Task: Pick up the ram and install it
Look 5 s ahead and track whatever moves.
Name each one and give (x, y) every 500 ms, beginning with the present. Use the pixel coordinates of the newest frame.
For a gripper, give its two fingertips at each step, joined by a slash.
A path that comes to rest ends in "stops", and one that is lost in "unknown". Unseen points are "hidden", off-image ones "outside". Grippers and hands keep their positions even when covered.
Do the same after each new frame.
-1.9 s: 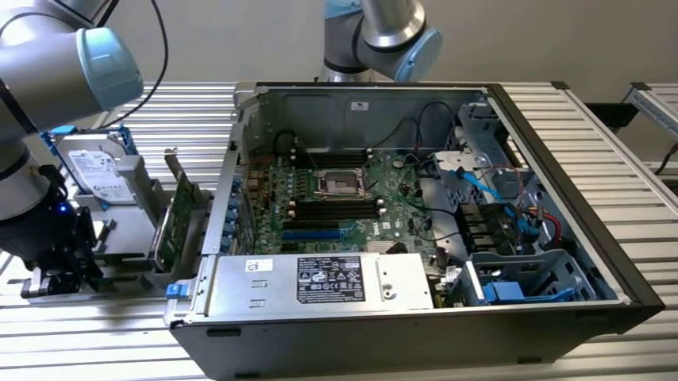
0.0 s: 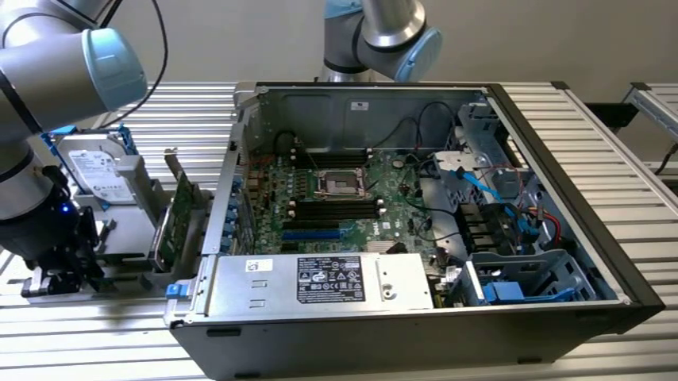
green RAM stick: (91, 283) (91, 283) (91, 283) (91, 283) (91, 283) (91, 283) (91, 283) (91, 283) (90, 282) (85, 278) (79, 273)

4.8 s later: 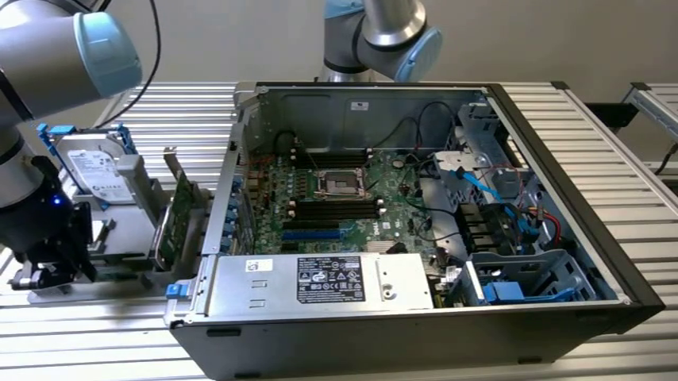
green RAM stick: (83, 276) (74, 268) (66, 260) (63, 250) (60, 239) (58, 229) (59, 216) (63, 202) (70, 188) (84, 183) (100, 177)
gripper: (90, 278)/(89, 280) (85, 272)/(83, 275) (76, 264)/(74, 266) (67, 254)/(65, 257) (63, 243)/(62, 246) (66, 231)/(64, 234) (68, 218)/(66, 221) (71, 205)/(69, 207) (75, 191)/(73, 194) (90, 184)/(89, 187) (108, 179)/(106, 181)

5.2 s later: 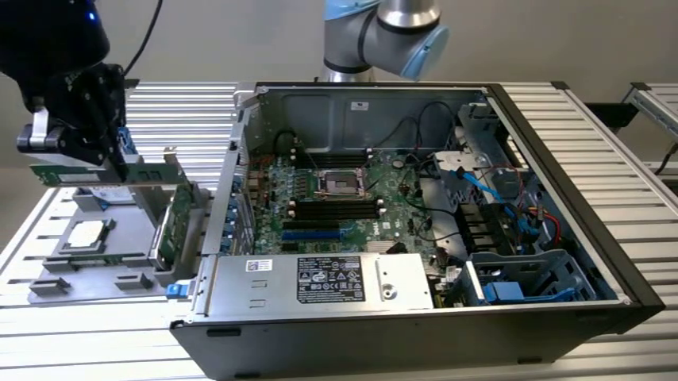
green RAM stick: (107, 175) (125, 170) (143, 166) (162, 163) (180, 160) (195, 157) (211, 153) (226, 149) (242, 146) (257, 142) (272, 139)
gripper: (115, 176)/(114, 179) (133, 171)/(132, 174) (152, 167)/(151, 170) (170, 164)/(169, 167) (188, 162)/(187, 165) (204, 159)/(203, 162) (219, 156)/(218, 158) (234, 152)/(233, 154) (248, 148)/(247, 150) (262, 144)/(262, 146) (277, 140)/(277, 142)

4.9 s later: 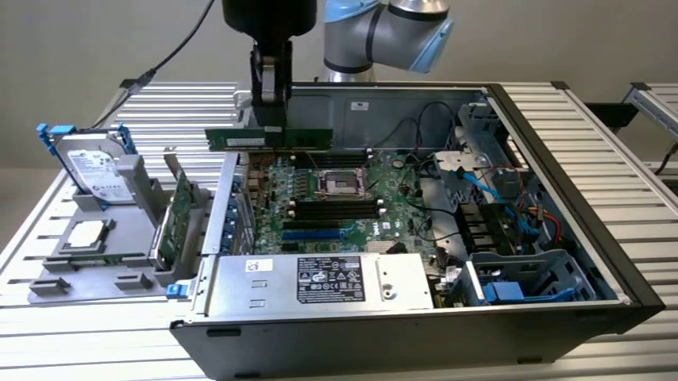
green RAM stick: (269, 140) (284, 136) (298, 132) (309, 130) (318, 128) (328, 127) (332, 126) (336, 126) (339, 127) stops
gripper: (274, 141)/(274, 143) (290, 137)/(290, 139) (302, 133)/(303, 135) (313, 130)/(313, 132) (323, 128)/(323, 130) (332, 128)/(332, 131) (337, 128)/(337, 130) (338, 127)/(339, 129) (341, 128)/(341, 130) (345, 129)/(345, 131) (346, 129)/(346, 131)

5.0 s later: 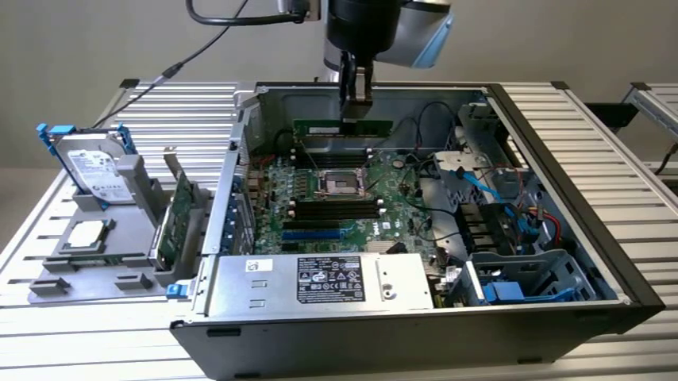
green RAM stick: (343, 129) (344, 129) (344, 129) (344, 129) (344, 129) (343, 133) (342, 139) (342, 145) (342, 151) (341, 158) (341, 164)
gripper: (346, 129)/(346, 131) (347, 129)/(347, 131) (347, 129)/(347, 131) (347, 129)/(347, 131) (347, 129)/(347, 131) (346, 134)/(347, 136) (346, 140)/(346, 141) (345, 146)/(345, 148) (345, 152)/(345, 154) (345, 158)/(345, 160) (345, 165)/(345, 167)

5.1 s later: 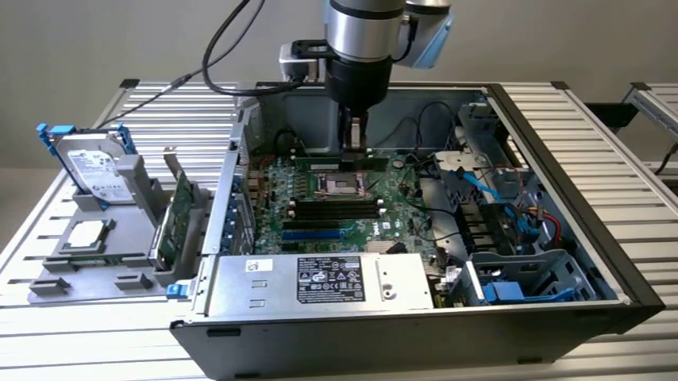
green RAM stick: (341, 165) (341, 170) (341, 175) (341, 180) (340, 184) (339, 189) (338, 195) (337, 198) stops
gripper: (345, 166)/(345, 168) (345, 171)/(345, 173) (345, 176)/(345, 178) (345, 180)/(345, 182) (344, 185)/(344, 187) (343, 189)/(343, 191) (342, 194)/(342, 196) (341, 198)/(341, 200) stops

